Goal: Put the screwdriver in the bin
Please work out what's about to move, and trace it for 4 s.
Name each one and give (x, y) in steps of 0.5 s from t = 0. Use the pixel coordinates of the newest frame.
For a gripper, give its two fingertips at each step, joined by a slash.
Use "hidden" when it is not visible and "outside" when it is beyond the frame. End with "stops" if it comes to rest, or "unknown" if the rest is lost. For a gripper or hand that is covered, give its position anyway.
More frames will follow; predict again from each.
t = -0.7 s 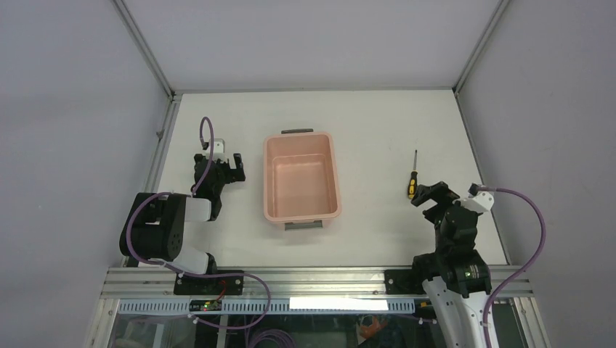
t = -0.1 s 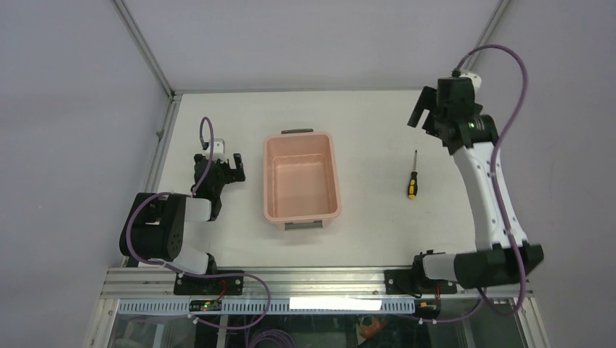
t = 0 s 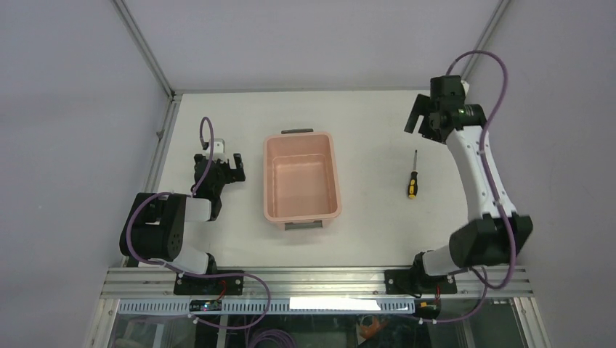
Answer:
black and yellow screwdriver: (413, 179) (412, 178) (414, 169) (382, 157) (314, 171) (303, 193) (307, 194) stops
robot's right gripper: (415, 130)/(445, 140) (404, 182)/(422, 187) (412, 185)/(416, 185) (397, 155)/(403, 157) (301, 176)/(307, 175) (307, 203)/(312, 202) (300, 199)/(317, 196) (315, 149)/(347, 145) (397, 176)/(426, 184)

